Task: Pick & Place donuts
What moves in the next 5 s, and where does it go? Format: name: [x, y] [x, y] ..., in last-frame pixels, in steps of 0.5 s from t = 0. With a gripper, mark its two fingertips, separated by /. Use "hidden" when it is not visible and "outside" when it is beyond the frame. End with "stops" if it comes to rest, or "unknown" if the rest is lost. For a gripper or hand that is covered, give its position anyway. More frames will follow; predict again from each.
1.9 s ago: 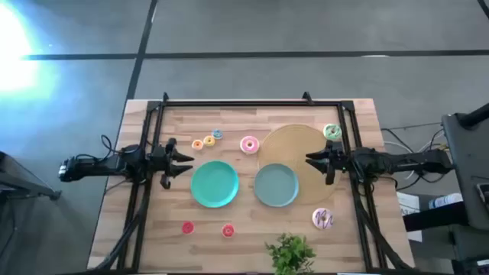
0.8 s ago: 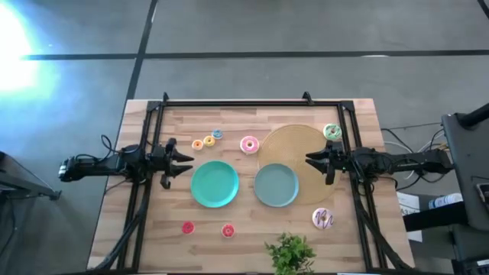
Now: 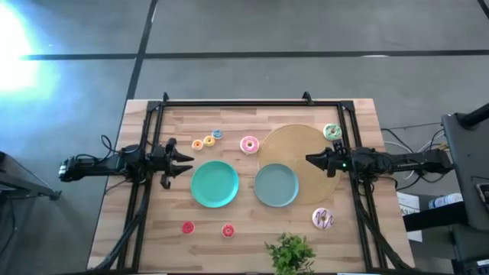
white donut with purple stripes: [322, 218] [322, 218] [322, 218] [322, 218] [322, 218] [316, 213] [309, 208] [293, 190] [285, 190] stops
robot's right gripper: [306, 158]/[306, 157] [307, 152]/[307, 152] [303, 173]/[304, 171] [321, 197]/[322, 186] [325, 212]/[322, 199] [321, 219]/[318, 207] [320, 215]/[319, 211] [294, 187]/[294, 187] [284, 189]/[285, 186] [292, 187]/[294, 177] [322, 147]/[331, 142]

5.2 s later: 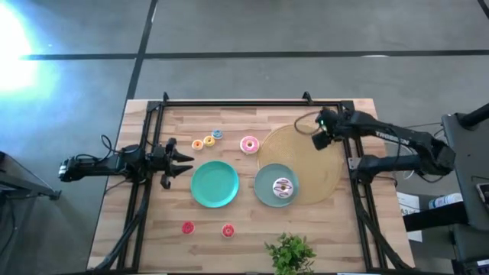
mint green donut: hidden hidden [329, 131] [313, 134] [288, 167] [281, 171] [275, 176] [271, 179] stops
robot's left gripper: [194, 161]/[193, 167] [194, 161]/[193, 167] [194, 161]/[193, 167] [194, 161]/[193, 167] [194, 161]/[193, 167] [194, 161]/[193, 167] [194, 161]/[193, 167] [194, 161]/[193, 167] [193, 160]/[193, 165] [183, 136]/[181, 137] [194, 181]/[195, 183]
robot's right gripper: [324, 138]/[333, 134] [323, 136]/[331, 132] [320, 136]/[324, 134] [306, 138]/[306, 138] [287, 178]/[287, 178] [272, 180]/[272, 179] [274, 179]/[274, 169] [259, 165]/[260, 155] [260, 160]/[262, 151] [259, 155]/[263, 147] [261, 143]/[265, 135]

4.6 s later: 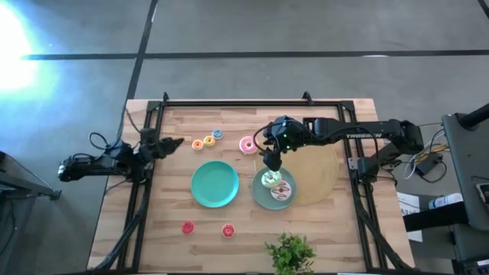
small red donut: [188, 228] [188, 228] [188, 228] [188, 227] [192, 212] [197, 193] [200, 186] stops
small orange donut: [197, 145] [197, 145] [197, 145] [197, 145] [197, 145] [197, 145] [197, 145] [197, 145] hidden hidden [215, 142]
robot's left gripper: [186, 141]/[184, 142] [193, 192]/[194, 195] [186, 220]/[185, 225] [190, 224]/[190, 229] [190, 225]/[190, 225] [201, 183]/[201, 183] [198, 186]/[199, 190] [190, 152]/[194, 155] [195, 141]/[199, 143] [198, 144]/[200, 145] [206, 141]/[206, 141]
robot's right gripper: [260, 153]/[263, 145] [261, 142]/[265, 133] [260, 139]/[265, 131] [261, 140]/[266, 132] [261, 139]/[266, 131] [261, 139]/[266, 131] [262, 140]/[266, 131] [262, 138]/[267, 130] [262, 138]/[267, 130] [262, 138]/[267, 130] [258, 138]/[263, 130]

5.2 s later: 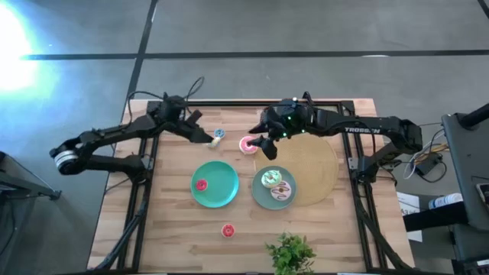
small orange donut: [215, 142] [223, 146] [241, 150] [244, 152] [248, 155] [245, 161] [234, 173] [229, 178] stops
robot's left gripper: [216, 140]/[216, 140] [225, 144]/[225, 144] [243, 148]/[243, 148] [247, 151]/[247, 151] [247, 151]/[247, 151] [233, 140]/[235, 143] [205, 141]/[209, 144] [197, 143]/[201, 147] [188, 137]/[191, 141] [186, 142]/[190, 146] [200, 135]/[203, 137]
robot's right gripper: [248, 143]/[249, 134] [243, 147]/[243, 135] [247, 154]/[245, 143] [249, 156]/[247, 145] [248, 155]/[248, 153] [254, 158]/[254, 158] [232, 172]/[232, 172] [230, 189]/[231, 188] [231, 184]/[234, 179] [235, 174]/[238, 166] [247, 152]/[251, 144]

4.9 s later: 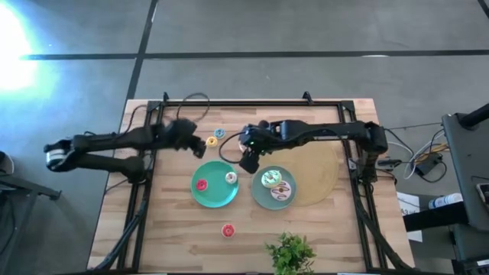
small yellow donut: [212, 142] [212, 142] [213, 142] [213, 145] [217, 163] [219, 172] stops
robot's left gripper: [201, 138]/[205, 141] [204, 137]/[207, 138] [209, 140]/[212, 142] [213, 141]/[213, 141] [219, 163]/[219, 163] [220, 170]/[220, 170] [216, 164]/[218, 167] [211, 128]/[213, 130] [217, 128]/[220, 130] [218, 131]/[220, 133] [219, 134]/[219, 134]
robot's right gripper: [244, 154]/[248, 146] [249, 152]/[255, 144] [251, 153]/[256, 145] [251, 153]/[256, 146] [253, 154]/[258, 146] [252, 158]/[258, 150] [252, 159]/[257, 151] [252, 159]/[257, 151] [253, 159]/[258, 151] [253, 160]/[259, 152] [258, 155]/[263, 148]

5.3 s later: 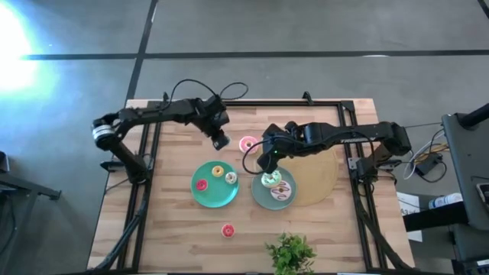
small blue donut: [225, 142] [219, 170] [214, 177] [212, 179] [211, 177] [210, 176] hidden [209, 175] stops
robot's left gripper: [224, 139]/[224, 139] [220, 166]/[220, 166] [217, 176]/[217, 176] [205, 178]/[205, 178] [211, 175]/[211, 175] [209, 172]/[212, 175] [216, 179]/[218, 183] [227, 225]/[225, 231] [232, 230]/[231, 236] [229, 234]/[228, 240] [229, 234]/[229, 237]
robot's right gripper: [265, 150]/[271, 144] [279, 165]/[283, 160] [289, 177]/[291, 172] [286, 179]/[288, 174] [285, 176]/[287, 171] [285, 176]/[287, 171] [285, 176]/[287, 171] [286, 179]/[288, 174] stops

